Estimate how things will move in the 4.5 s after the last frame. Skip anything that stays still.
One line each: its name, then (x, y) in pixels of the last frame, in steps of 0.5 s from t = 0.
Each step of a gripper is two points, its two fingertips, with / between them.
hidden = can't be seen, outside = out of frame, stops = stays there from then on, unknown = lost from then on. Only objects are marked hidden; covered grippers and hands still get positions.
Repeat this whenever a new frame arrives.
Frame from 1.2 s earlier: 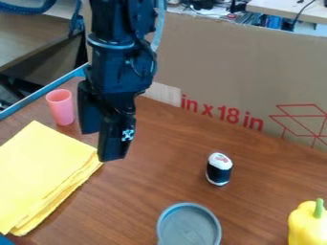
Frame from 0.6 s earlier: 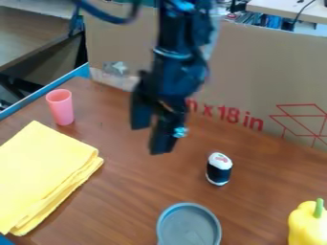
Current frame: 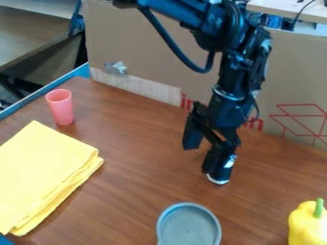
black and white toy sushi roll: (219, 169) (219, 168) (218, 168) (195, 138) (146, 99) (115, 98) (108, 110) (103, 120) stops
black robot gripper: (191, 147)/(213, 172) (197, 157)/(216, 177) (203, 167)/(220, 183) (184, 144)/(201, 156) (134, 108)/(154, 117) (103, 107)/(121, 113) (96, 118)/(113, 125) (90, 126)/(107, 135) (87, 122)/(111, 136) (83, 118)/(114, 136)

